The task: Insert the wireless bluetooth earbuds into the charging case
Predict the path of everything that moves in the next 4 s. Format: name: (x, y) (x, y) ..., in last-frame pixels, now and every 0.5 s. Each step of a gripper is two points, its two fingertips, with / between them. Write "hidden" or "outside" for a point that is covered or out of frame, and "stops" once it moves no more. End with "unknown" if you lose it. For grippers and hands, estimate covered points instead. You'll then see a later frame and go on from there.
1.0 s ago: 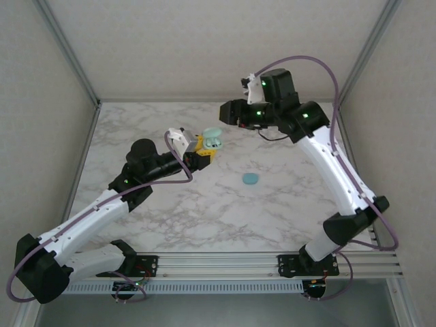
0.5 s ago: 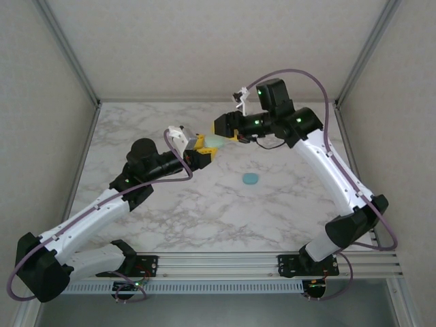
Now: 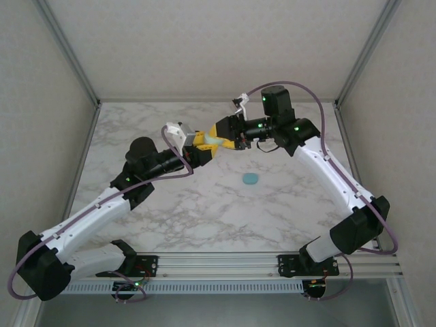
mint green earbud charging case: (214, 140) (214, 139) (215, 140) (221, 134) (219, 164) (215, 174) (217, 176) stops
robot's left gripper: (211, 136)/(216, 143) (213, 136)/(217, 143) (211, 137)/(219, 148) (202, 141)/(212, 153) (178, 140)/(194, 152) (177, 142)/(193, 152) (177, 142)/(193, 152) (167, 139)/(192, 151) (115, 151)/(142, 146)
robot's right gripper: (210, 136)/(214, 142) (213, 137)/(215, 142) (215, 136)/(216, 140) (219, 132)/(222, 136) (216, 161)/(220, 164) (210, 173)/(214, 175) (212, 173)/(219, 177) (231, 154)/(245, 156) (294, 162)/(318, 166)

